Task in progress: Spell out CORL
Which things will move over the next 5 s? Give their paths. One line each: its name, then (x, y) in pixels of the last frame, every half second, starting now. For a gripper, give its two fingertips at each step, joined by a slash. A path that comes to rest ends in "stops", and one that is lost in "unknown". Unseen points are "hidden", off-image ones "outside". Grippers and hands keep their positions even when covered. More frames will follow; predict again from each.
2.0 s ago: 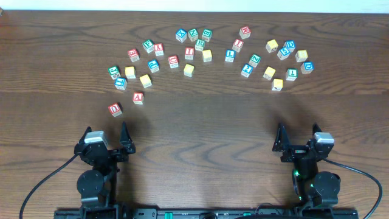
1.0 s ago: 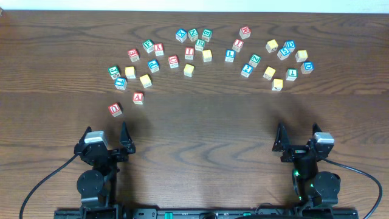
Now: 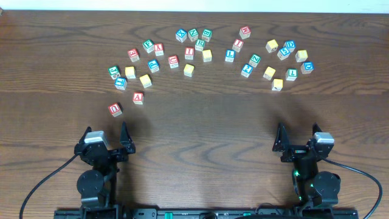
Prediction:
robot's left gripper: (92, 127)/(124, 123) (92, 127)/(124, 123) (92, 127)/(124, 123) (92, 127)/(124, 123) (92, 127)/(124, 123) (94, 118)/(126, 116) (94, 83)/(127, 81) (100, 84)/(131, 82) (102, 83)/(133, 82) (101, 71)/(131, 69) (94, 43)/(126, 39)

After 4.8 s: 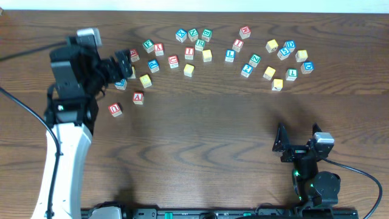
robot's left gripper: (97, 54)/(128, 51) (97, 43)/(129, 40) (112, 53)/(140, 53) (114, 59)/(139, 58) (114, 63)/(139, 62) (111, 63)/(137, 60) (113, 60)/(138, 57) (122, 61)/(139, 59) (122, 69)/(138, 67) (124, 67)/(137, 65) (127, 68)/(136, 67)
robot's right gripper: (281, 123)/(312, 124) (281, 123)/(312, 124) (281, 123)/(312, 124) (282, 122)/(313, 123) (281, 118)/(312, 116) (282, 75)/(317, 72) (267, 48)/(298, 46) (263, 51)/(293, 49) (263, 53)/(292, 52) (263, 54)/(292, 53) (263, 56)/(292, 55)

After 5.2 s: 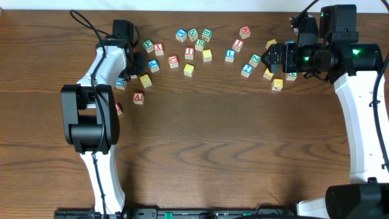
yellow C block: (130, 72) hidden hidden hidden hidden hidden hidden hidden (205, 99) stops
robot's left gripper: (127, 71)/(136, 69) (128, 73)/(136, 72) (126, 65)/(134, 63) (147, 65)/(156, 65) (186, 89)/(195, 90) (200, 94)/(208, 94) (202, 98)/(209, 99) (199, 98)/(211, 100) (193, 63)/(208, 65) (181, 58)/(197, 62) (183, 68)/(197, 72)
robot's right gripper: (263, 57)/(292, 56) (263, 57)/(292, 56) (263, 57)/(292, 56) (263, 57)/(292, 57) (266, 57)/(296, 57) (273, 57)/(304, 57) stops

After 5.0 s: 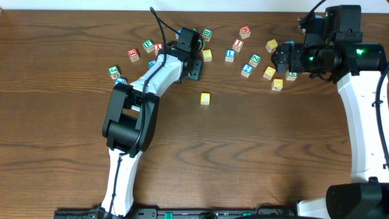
robot's left gripper: (183, 68)/(197, 72) (186, 69)/(194, 71) (188, 63)/(195, 65) (216, 90)/(223, 91) (218, 98)/(225, 99) (215, 102)/(222, 103) (209, 98)/(216, 99) (206, 95)/(213, 96) (205, 95)/(212, 95) (203, 97)/(213, 97) (203, 97)/(213, 97)

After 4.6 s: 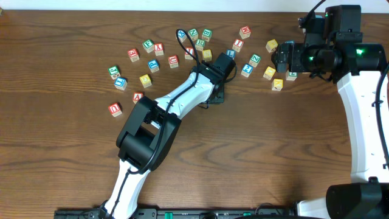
robot's left gripper: (203, 97)/(213, 97) (202, 96)/(213, 97) (194, 69)/(211, 71) (157, 50)/(176, 50) (132, 47)/(154, 46) (131, 47)/(152, 46) (131, 47)/(152, 46) (131, 47)/(152, 46) (131, 47)/(152, 46) (131, 47)/(152, 46) (122, 50)/(144, 48)
robot's right gripper: (273, 57)/(304, 57) (273, 57)/(304, 57) (273, 56)/(304, 56) (271, 55)/(302, 56) (264, 61)/(293, 62) (256, 38)/(285, 39) (242, 26)/(272, 28) (226, 26)/(255, 28) (224, 30)/(251, 32) (222, 21)/(246, 24) (194, 23)/(215, 26)

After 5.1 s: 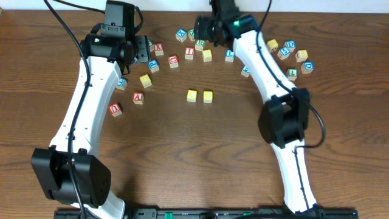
green R block: (200, 45) hidden hidden hidden hidden hidden hidden hidden (220, 78) (221, 86) (224, 88)
robot's right gripper: (195, 30)/(214, 34) (195, 30)/(210, 33) (195, 40)/(209, 43) (194, 43)/(207, 45) (195, 41)/(205, 43) (200, 44)/(207, 44) (205, 29)/(212, 28) (216, 51)/(223, 50) (217, 79)/(222, 78) (219, 92)/(224, 91) (220, 90)/(226, 89)

